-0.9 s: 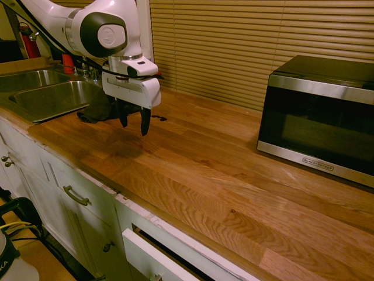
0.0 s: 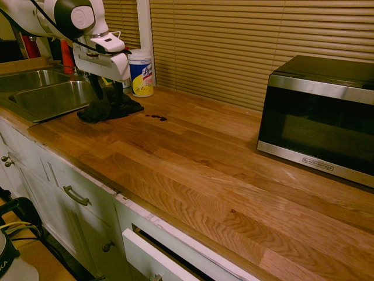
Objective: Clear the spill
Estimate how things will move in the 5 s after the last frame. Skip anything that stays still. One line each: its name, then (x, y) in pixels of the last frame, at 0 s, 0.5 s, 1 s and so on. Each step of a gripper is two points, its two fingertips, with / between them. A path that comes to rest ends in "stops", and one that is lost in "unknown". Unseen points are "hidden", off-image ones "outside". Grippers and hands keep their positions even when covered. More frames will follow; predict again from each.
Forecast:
dark cloth: (109, 106) (109, 106) (109, 106) (109, 106) (109, 106) (110, 107) (120, 108) (137, 111) (154, 113) (171, 117) (173, 117)
robot gripper: (100, 99)/(119, 104) (100, 97)/(117, 102) (100, 95)/(114, 99) (101, 95)/(116, 99) (104, 98)/(117, 102) (110, 100)/(118, 103) (124, 102)/(130, 104) (144, 105)/(150, 107) (164, 108)/(169, 110) (183, 112)/(188, 113) (176, 109)/(180, 111)

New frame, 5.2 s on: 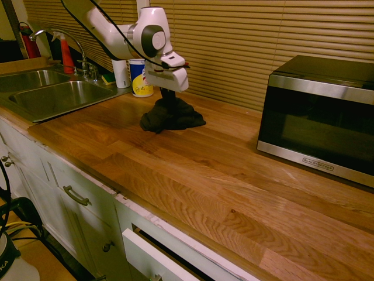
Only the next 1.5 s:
dark cloth: (171, 116) (150, 112) (128, 109) (113, 108)
robot gripper: (168, 107)/(172, 109) (139, 104)/(144, 106) (116, 101)/(121, 103) (101, 100)/(106, 101)

